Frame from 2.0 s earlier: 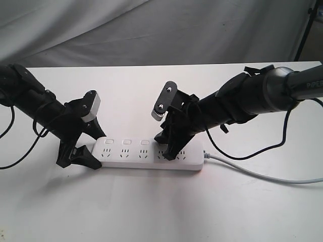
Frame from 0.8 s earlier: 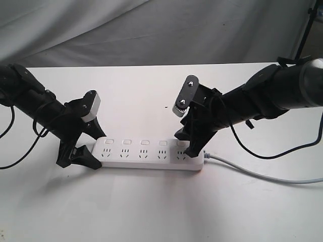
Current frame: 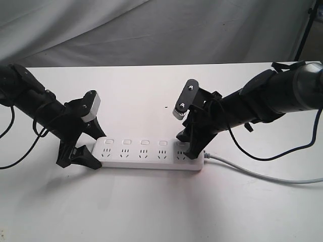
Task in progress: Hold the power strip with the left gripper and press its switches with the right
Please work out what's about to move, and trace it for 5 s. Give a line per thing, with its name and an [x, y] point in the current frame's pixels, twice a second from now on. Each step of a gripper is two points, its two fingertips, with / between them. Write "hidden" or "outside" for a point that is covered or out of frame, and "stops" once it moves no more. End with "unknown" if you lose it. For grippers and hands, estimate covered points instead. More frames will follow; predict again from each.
right gripper: [177, 138]/[178, 136] [177, 139]/[178, 137] [174, 140]/[175, 138] [174, 141]/[175, 139] [175, 142]/[176, 140] [175, 129]/[176, 127] [183, 111]/[184, 109] [225, 76]/[228, 70] [276, 37]/[281, 27] outside outside

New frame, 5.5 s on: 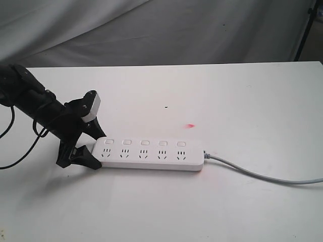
left gripper: [100, 166]/[105, 137] [100, 166]/[105, 137] [100, 166]/[105, 137] [92, 153]/[94, 126] [70, 123]/[67, 99] [48, 92]/[39, 71] [35, 73]/[23, 54] outside outside outside outside

